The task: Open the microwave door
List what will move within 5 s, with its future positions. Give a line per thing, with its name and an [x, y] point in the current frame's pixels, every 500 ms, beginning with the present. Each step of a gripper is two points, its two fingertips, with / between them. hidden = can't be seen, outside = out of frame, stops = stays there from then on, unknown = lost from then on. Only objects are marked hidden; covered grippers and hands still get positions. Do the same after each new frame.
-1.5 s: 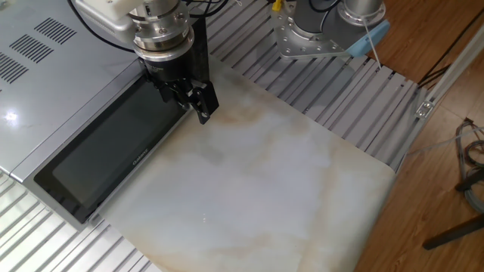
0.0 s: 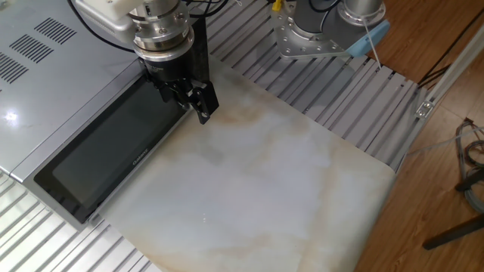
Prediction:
gripper: [195, 113]/[162, 91] [195, 113]/[162, 91] [195, 113]/[162, 91] [195, 113]/[162, 91] [195, 113]/[162, 91] [195, 113]/[162, 91] [179, 112]/[179, 112] [190, 126]/[190, 125] [197, 121]/[197, 120] [192, 105]/[192, 105] [191, 93]/[191, 93]

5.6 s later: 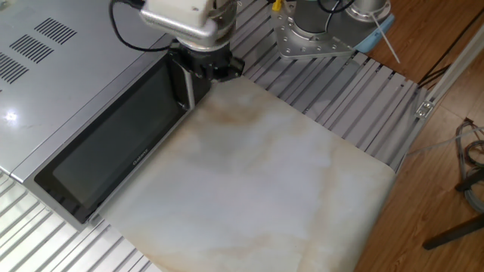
gripper: [217, 83]/[201, 78] [215, 86]/[195, 85] [209, 83]/[189, 86] [201, 75]/[180, 81] [194, 75]/[173, 83] [198, 73]/[176, 83] [202, 66]/[179, 78] [199, 60]/[177, 72] stops

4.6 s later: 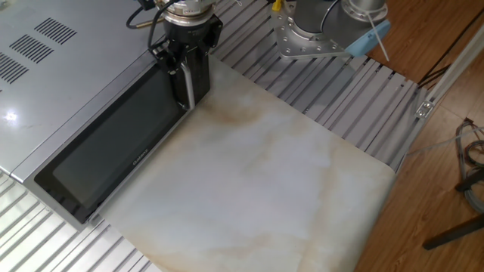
gripper: [201, 62]/[178, 74] [200, 62]/[178, 74] [202, 63]/[180, 75] [199, 65]/[183, 73] [188, 70]/[188, 70] [182, 73]/[181, 73] [187, 81]/[187, 81] [202, 91]/[195, 94] [199, 85]/[180, 91] [194, 86]/[191, 87] [196, 89]/[195, 89]

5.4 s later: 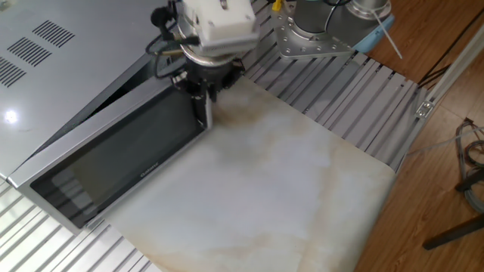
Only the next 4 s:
gripper: [206, 98]/[203, 99] [208, 108]/[197, 110] [218, 107]/[191, 114] [225, 111]/[200, 117] [225, 113]/[214, 115] [210, 106]/[209, 106] [211, 108]/[210, 108] [215, 113]/[214, 112] [216, 115]/[215, 114]

